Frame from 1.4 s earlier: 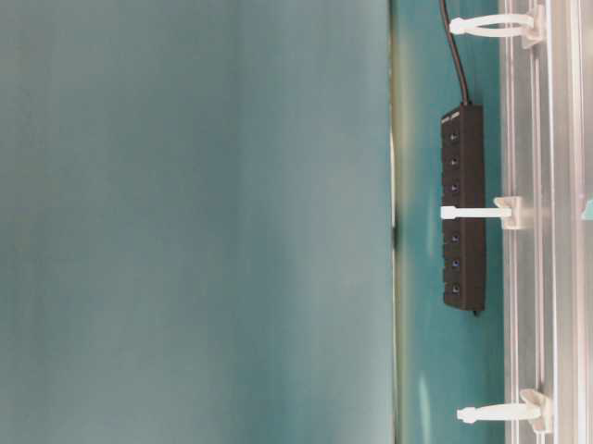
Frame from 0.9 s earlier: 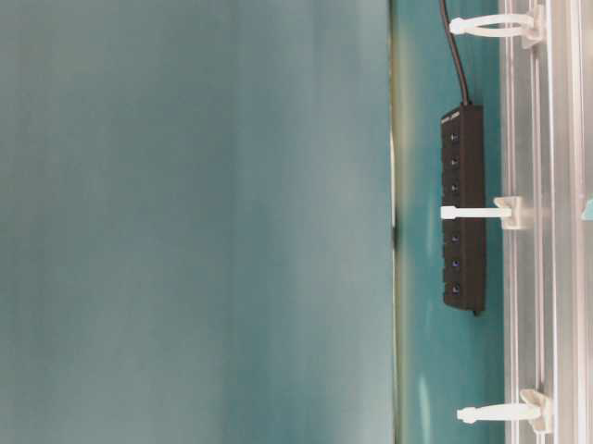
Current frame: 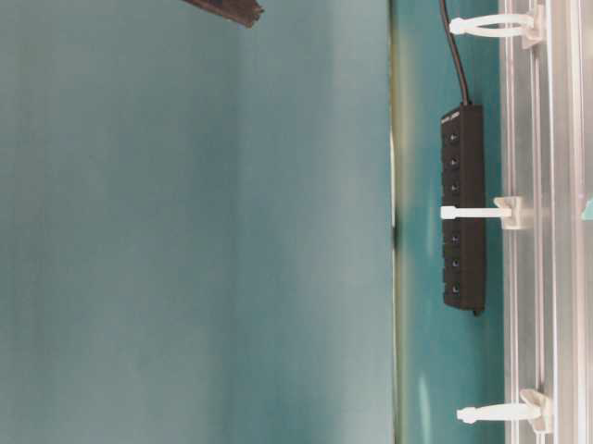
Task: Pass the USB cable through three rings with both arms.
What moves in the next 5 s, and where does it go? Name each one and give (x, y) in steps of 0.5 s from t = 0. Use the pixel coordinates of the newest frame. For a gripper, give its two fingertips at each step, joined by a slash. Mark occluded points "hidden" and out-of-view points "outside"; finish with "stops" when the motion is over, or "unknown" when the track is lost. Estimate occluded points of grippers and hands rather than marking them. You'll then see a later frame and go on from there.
right gripper: (260, 11)/(252, 23) (380, 31)/(349, 51) (499, 51)/(445, 79) (585, 57)/(530, 96) (591, 42)/(582, 90) (591, 46)/(591, 94) (591, 51)/(591, 98) (591, 63)/(591, 96) (591, 77)/(591, 93) (591, 68)/(591, 74) (500, 20)/(493, 27)

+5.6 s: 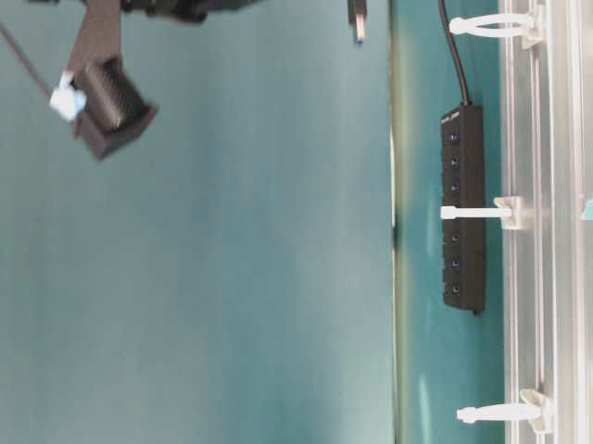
black USB cable: (358, 15) hidden hidden hidden hidden (494, 43) stops
right gripper: (366, 0)/(359, 0) outside outside outside outside (512, 0)/(506, 1) stops
left gripper: outside outside outside outside outside outside outside (320, 202)/(310, 199) (370, 153)/(360, 150) (453, 98)/(439, 95) (525, 67)/(481, 76)

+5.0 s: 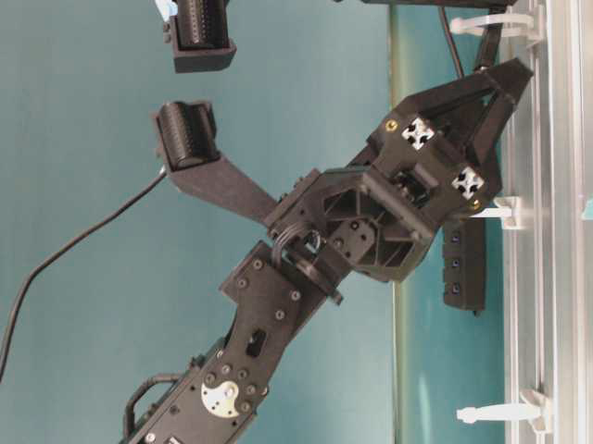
black USB cable: (491, 41) (491, 39) (492, 37) (491, 38) (485, 42) (468, 52) (455, 60) (453, 56) (454, 57) (465, 65) (467, 90)
right gripper: (514, 0)/(508, 0) (514, 0)/(508, 1) (514, 0)/(508, 3) (515, 0)/(508, 2) (509, 2)/(495, 7) (493, 8)/(459, 24) (479, 21)/(430, 44) (471, 67)/(436, 77) (457, 90)/(450, 93) (470, 106)/(462, 109) (480, 120)/(473, 121)
left gripper: (526, 67)/(482, 76) (517, 61)/(485, 67) (507, 56)/(489, 57) (502, 56)/(491, 55) (491, 65)/(483, 64) (467, 88)/(459, 86) (445, 107)/(437, 104) (435, 107)/(428, 103) (435, 111)/(424, 109) (445, 124)/(420, 133) (382, 250)/(348, 248)

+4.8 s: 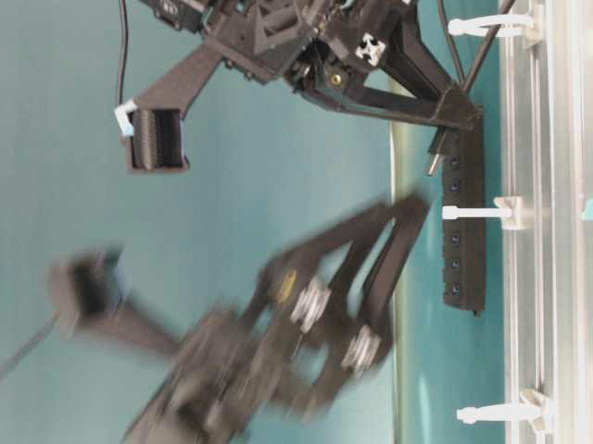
black USB cable: (464, 89) (472, 93) (487, 104) (490, 110) (492, 118) (491, 124) stops
right gripper: (478, 117)/(471, 119) (485, 124)/(477, 125) (504, 140)/(497, 141) (506, 157)/(498, 157) (509, 178)/(501, 179) (508, 191)/(501, 191) (510, 198)/(503, 199) (513, 199)/(505, 200) (511, 203)/(503, 203) stops
left gripper: (423, 199)/(385, 203) (307, 342)/(284, 327) (309, 363)/(284, 343) (308, 360)/(284, 343) (312, 364)/(288, 346) (343, 364)/(315, 349) (402, 346)/(369, 335) (465, 302)/(424, 299) (471, 268)/(428, 270) (498, 243)/(458, 243) (508, 231)/(487, 230)

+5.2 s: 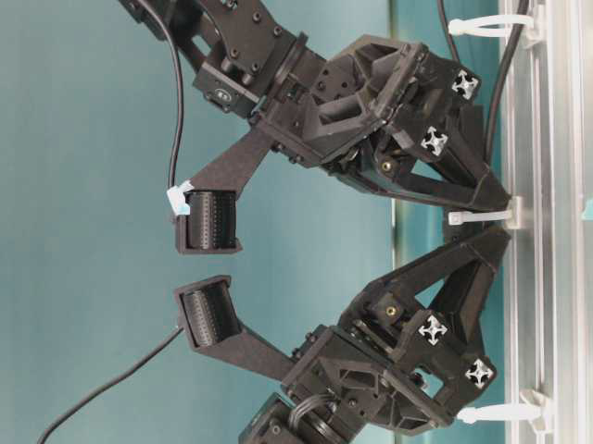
black USB cable: (491, 126) (493, 127) (498, 132) (494, 142) (492, 146) (492, 146) (492, 146) (487, 156) (483, 163) (485, 167) (492, 170)
right gripper: (510, 203)/(502, 204) (518, 197)/(497, 199) (534, 189)/(474, 194) (482, 233)/(437, 228) (463, 260)/(426, 249) (463, 266)/(435, 257) (461, 267)/(445, 263) (461, 267)/(454, 267) (468, 266)/(461, 267) (481, 270)/(474, 270) (496, 272)/(488, 272)
left gripper: (506, 229)/(496, 228) (508, 234)/(500, 233) (505, 258)/(497, 257) (459, 288)/(451, 285) (440, 300)/(432, 297) (439, 299)/(431, 296) (438, 297)/(428, 294) (416, 293)/(395, 292) (329, 373)/(306, 360) outside outside

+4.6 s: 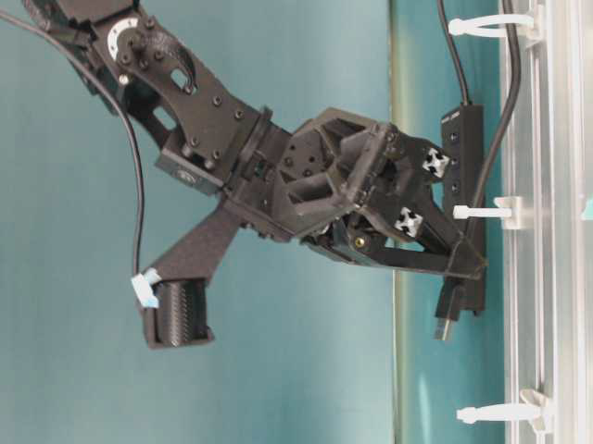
black USB cable: (485, 168) (494, 171) (502, 175) (503, 184) (503, 195) (502, 207) (500, 219) stops
right gripper: (485, 271)/(477, 271) (500, 272)/(492, 273) (514, 277)/(506, 278) (527, 296)/(517, 298) (534, 320)/(525, 321) (535, 352)/(526, 353) (531, 382)/(522, 383) (528, 390)/(520, 391) (527, 397)/(519, 398) (522, 405)/(514, 405) (522, 405)/(514, 405)

